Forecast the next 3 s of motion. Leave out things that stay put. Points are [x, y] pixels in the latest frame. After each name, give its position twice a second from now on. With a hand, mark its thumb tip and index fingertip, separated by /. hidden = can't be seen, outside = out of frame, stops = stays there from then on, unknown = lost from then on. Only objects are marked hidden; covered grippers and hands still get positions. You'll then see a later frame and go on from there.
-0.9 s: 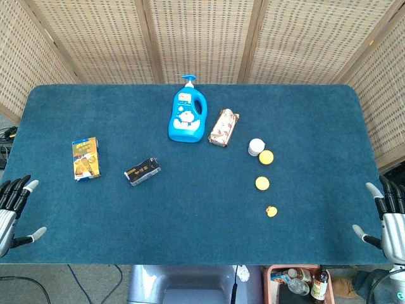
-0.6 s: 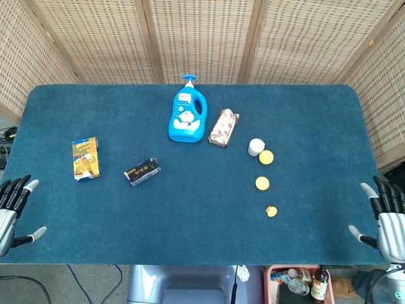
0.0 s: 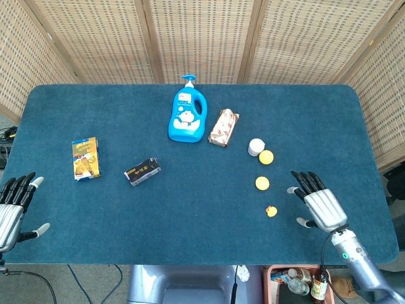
small yellow toy duck: [271, 212] [271, 212] [271, 212] [270, 207] [268, 194] [264, 184] [262, 183]
right robot hand: [297, 219]/[288, 191] [274, 219]/[265, 198] [274, 219]/[268, 205] [271, 213]/[267, 201] [268, 200]/[265, 190] [263, 189]/[260, 179] [262, 188]/[258, 177]

